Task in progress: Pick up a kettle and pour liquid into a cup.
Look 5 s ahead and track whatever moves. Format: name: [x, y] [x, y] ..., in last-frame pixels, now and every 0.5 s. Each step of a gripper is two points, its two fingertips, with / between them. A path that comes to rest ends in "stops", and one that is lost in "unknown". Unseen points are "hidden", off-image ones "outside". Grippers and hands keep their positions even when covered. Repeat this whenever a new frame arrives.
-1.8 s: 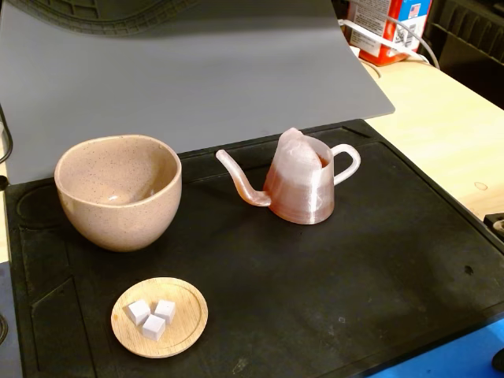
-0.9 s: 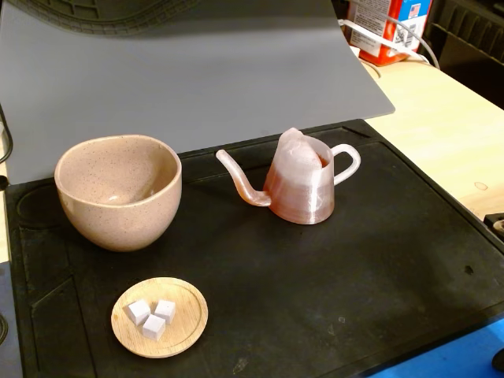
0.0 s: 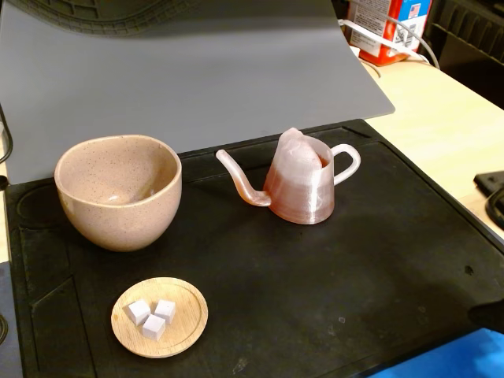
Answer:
gripper: [502, 330]/[502, 330] [440, 198]/[440, 198] [405, 169]/[390, 174] [364, 159]/[338, 173] [374, 151]/[347, 164] [372, 147]/[346, 159] [355, 151]/[329, 164] [349, 148]/[323, 160] [346, 144]/[321, 156] stops

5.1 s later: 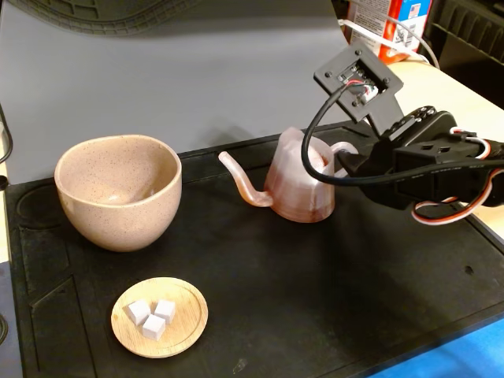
translucent pink kettle: [297, 178] [297, 177] [297, 177] [305, 176] [304, 167] [303, 163] [301, 148] [296, 124] [281, 111] [263, 101] [245, 91]
gripper: [346, 142]/[321, 156] [344, 141]/[319, 154] [346, 141]/[321, 154] [358, 139]/[354, 142] [358, 138]/[356, 140] [358, 139]/[355, 140] [356, 132]/[354, 134] [354, 93]/[351, 94] [350, 69]/[348, 70] [329, 66]/[326, 67] [309, 70]/[306, 71]

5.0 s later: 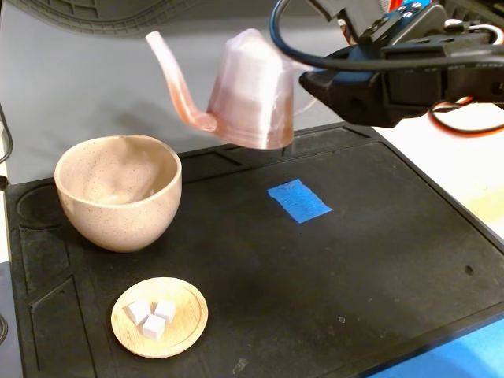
translucent pink kettle: [245, 91] [246, 101] [245, 107] [244, 112] [239, 104] [233, 97] [234, 102] [239, 104] [230, 106] [234, 97] [240, 63]
gripper: [309, 70]/[306, 71] [307, 69]/[304, 71] [305, 57]/[302, 60] [290, 50]/[288, 53] [283, 40]/[281, 44] [264, 21]/[262, 25] [257, 23]/[256, 27] [256, 22]/[255, 26] [247, 23]/[246, 27] [265, 20]/[264, 24] [296, 29]/[293, 31]

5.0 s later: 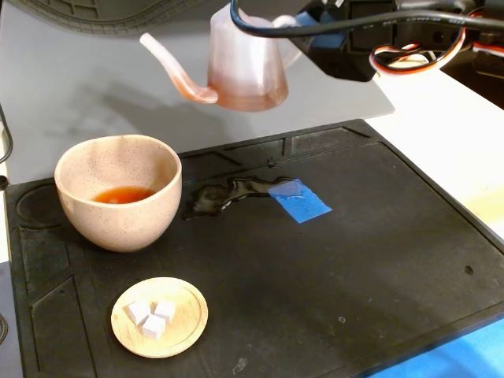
translucent pink kettle: [240, 63] [281, 111] [289, 136] [289, 155] [288, 175] [289, 178] [290, 181] [290, 181] [282, 182] [277, 182] [277, 182]
gripper: [296, 29]/[293, 31] [339, 77]/[336, 79] [349, 112]/[347, 114] [346, 145]/[344, 147] [340, 140]/[338, 142] [337, 133]/[335, 136] [336, 135]/[327, 147] [335, 136]/[318, 158] [318, 153]/[301, 176] [355, 176]/[333, 197] [427, 128]/[426, 128]

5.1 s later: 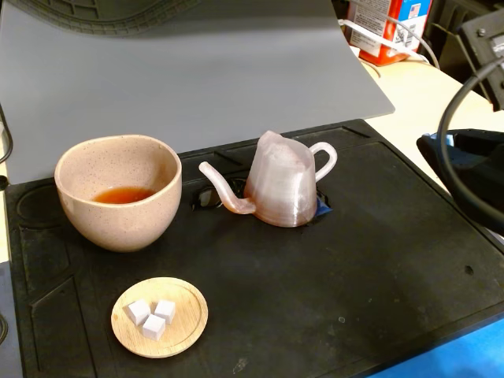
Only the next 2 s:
gripper: [434, 129]/[434, 129] [470, 165]/[470, 165] [495, 295]/[495, 295] outside outside

